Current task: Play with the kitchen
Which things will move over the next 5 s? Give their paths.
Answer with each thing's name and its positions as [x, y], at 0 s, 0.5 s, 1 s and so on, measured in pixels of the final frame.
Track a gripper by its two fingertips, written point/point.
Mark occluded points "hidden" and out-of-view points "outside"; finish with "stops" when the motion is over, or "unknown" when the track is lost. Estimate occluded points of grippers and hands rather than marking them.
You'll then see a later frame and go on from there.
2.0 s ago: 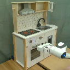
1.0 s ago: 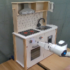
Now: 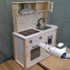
gripper: [39, 44]/[42, 46] [39, 43]/[41, 46] [39, 42]/[41, 46] [39, 42]/[41, 46] [39, 41]/[41, 46] [39, 42]/[40, 47] [39, 42]/[40, 47] [38, 42]/[38, 48] [37, 42]/[38, 47] [38, 44]/[38, 44] [38, 45]/[38, 45]

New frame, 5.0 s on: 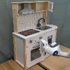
white oven door with window: [36, 54] [36, 54] [35, 53] [35, 53] [35, 53] [35, 53] [35, 53] [36, 54] [37, 55] [38, 56] [38, 57]
gripper: [38, 45]/[38, 45] [39, 42]/[38, 48] [40, 41]/[40, 46] [40, 43]/[40, 45] [40, 44]/[40, 44] [39, 42]/[39, 47] [38, 42]/[38, 47] [39, 45]/[39, 45] [40, 46]/[40, 46] [41, 47]/[41, 47] [42, 49]/[42, 49]

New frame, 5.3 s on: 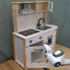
gripper: [42, 49]/[42, 49] [42, 48]/[42, 51] [43, 46]/[42, 51] [44, 47]/[43, 53] [44, 46]/[44, 52] [44, 43]/[45, 49] [44, 40]/[45, 45] [45, 37]/[47, 43] [46, 36]/[49, 41] [48, 34]/[51, 39] [49, 34]/[53, 39]

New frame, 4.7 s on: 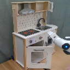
gripper: [49, 34]/[52, 39] [50, 35]/[54, 39] [50, 36]/[55, 40] [50, 36]/[55, 40] [50, 35]/[55, 39] [50, 37]/[55, 40] [48, 39]/[54, 42] [47, 40]/[52, 42] [45, 41]/[51, 43] [44, 43]/[50, 45] [43, 45]/[49, 46]

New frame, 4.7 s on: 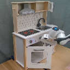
white oven door with window: [39, 58] [39, 58] [39, 58] [39, 58] [39, 58] [39, 58] [39, 59] [39, 59] [39, 60] stops
gripper: [44, 44]/[49, 46] [43, 45]/[49, 47] [43, 47]/[49, 48] [46, 48]/[46, 48] [46, 49]/[46, 49] [46, 51]/[46, 51] [46, 52]/[46, 52] [46, 54]/[46, 54] [47, 56]/[47, 56] [45, 55]/[48, 56] [43, 54]/[49, 56]

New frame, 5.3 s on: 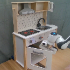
gripper: [43, 52]/[49, 55] [43, 50]/[49, 53] [44, 49]/[49, 52] [44, 47]/[50, 50] [45, 45]/[51, 48] [47, 43]/[53, 46] [48, 41]/[54, 44] [51, 38]/[57, 41] [53, 36]/[59, 39] [53, 34]/[59, 38] [52, 33]/[58, 36]

